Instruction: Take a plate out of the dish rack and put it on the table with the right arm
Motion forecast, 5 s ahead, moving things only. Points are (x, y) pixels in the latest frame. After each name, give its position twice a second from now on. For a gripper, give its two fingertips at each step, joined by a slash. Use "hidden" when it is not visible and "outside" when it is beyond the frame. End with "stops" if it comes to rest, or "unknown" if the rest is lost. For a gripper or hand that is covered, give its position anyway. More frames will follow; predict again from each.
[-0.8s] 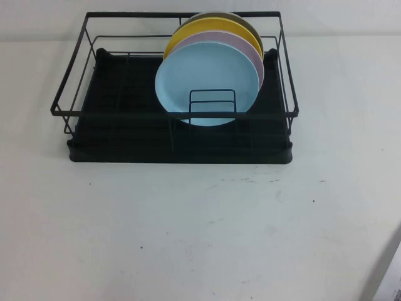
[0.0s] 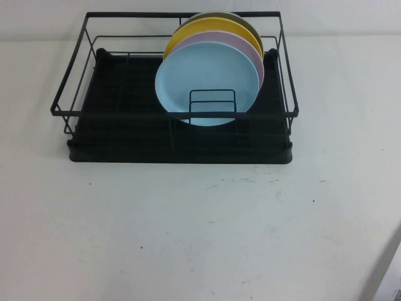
light blue plate: (207, 83) (207, 83) (207, 83) (207, 83) (207, 83) (207, 83) (207, 83) (207, 83) (206, 82) (202, 42) (203, 82)
robot's right gripper: outside outside outside outside (310, 85)/(310, 85) (243, 70)/(252, 62) (235, 58)/(246, 46) (229, 60)/(240, 48) (234, 57)/(237, 53) (239, 11)/(242, 8) (276, 33)/(280, 31)

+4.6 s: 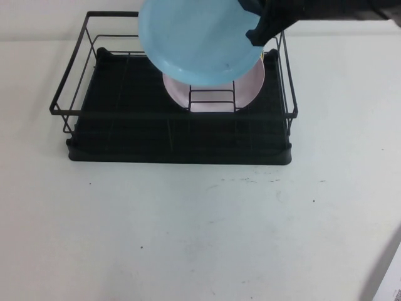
light blue plate: (201, 33) (204, 95) (207, 157) (212, 204) (216, 202) stops
robot's right gripper: (244, 0)/outside (278, 69)/(281, 68) (259, 189)/(262, 189) (260, 200)/(261, 200) (257, 198)/(277, 201) (302, 172)/(303, 172) (354, 222)/(354, 222) outside outside outside outside

